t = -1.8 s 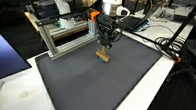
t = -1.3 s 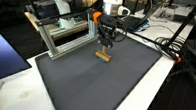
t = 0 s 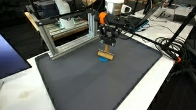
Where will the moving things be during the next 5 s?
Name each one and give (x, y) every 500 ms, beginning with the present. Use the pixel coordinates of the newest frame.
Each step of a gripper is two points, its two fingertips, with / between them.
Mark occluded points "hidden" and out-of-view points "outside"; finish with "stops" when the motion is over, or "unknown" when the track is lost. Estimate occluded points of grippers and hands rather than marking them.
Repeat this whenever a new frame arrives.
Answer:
wooden roller with handle: (106, 51) (107, 51) (107, 51) (107, 50) (107, 50) (106, 51) (104, 51) (103, 52) (101, 52) stops
gripper: (111, 43)/(105, 41) (111, 43)/(105, 41) (111, 43)/(104, 42) (111, 42)/(105, 41) (111, 42)/(105, 41) (109, 43)/(103, 41) (105, 44)/(101, 41) (102, 45)/(98, 42) (102, 45)/(98, 42) stops

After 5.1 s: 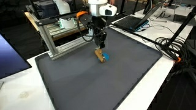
wooden roller with handle: (100, 52) (99, 51) (103, 46) (107, 38) (105, 38) (103, 40) (104, 41) (106, 45) (106, 49) (106, 52) (106, 52)
gripper: (100, 45)/(97, 41) (101, 44)/(97, 41) (105, 38)/(100, 36) (106, 26)/(103, 25) (105, 25)/(103, 24) (100, 30)/(101, 28) (103, 28)/(106, 26) (103, 35)/(107, 33) (104, 40)/(108, 37) (104, 43)/(108, 41) (104, 44)/(108, 41)

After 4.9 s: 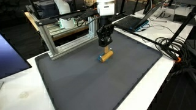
wooden roller with handle: (106, 52) (105, 52) (105, 51) (105, 51) (104, 51) (104, 51) (103, 50) (100, 49) (98, 48) (99, 46) (104, 48)
gripper: (104, 44)/(108, 41) (104, 43)/(108, 41) (103, 43)/(107, 41) (103, 43)/(107, 41) (103, 43)/(107, 41) (102, 43)/(107, 41) (102, 43)/(106, 40) (99, 42)/(103, 40) (98, 41)/(102, 39) (98, 37)/(102, 35) (104, 38)/(107, 35)

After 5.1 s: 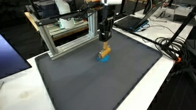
wooden roller with handle: (105, 48) (106, 52) (106, 53) (106, 53) (105, 53) (104, 52) (101, 50) (98, 43) (95, 36) (93, 29) (92, 24)
gripper: (104, 38)/(108, 36) (106, 43)/(109, 41) (106, 45)/(109, 42) (104, 45)/(108, 42) (104, 45)/(108, 42) (103, 44)/(106, 41) (100, 43)/(104, 40) (98, 43)/(102, 40) (92, 32)/(96, 30) (92, 16)/(96, 15) (90, 13)/(95, 12)

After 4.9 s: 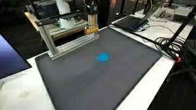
wooden roller with handle: (92, 24) (90, 25) (88, 23) (89, 19) (87, 20) (85, 21) stops
gripper: (90, 12)/(95, 12) (89, 14)/(93, 13) (85, 12)/(90, 12) (85, 8)/(90, 7) (83, 11)/(88, 10) (82, 12)/(87, 11) (80, 11)/(85, 10) (79, 11)/(85, 10) (77, 10)/(87, 8) (76, 2)/(87, 1) outside

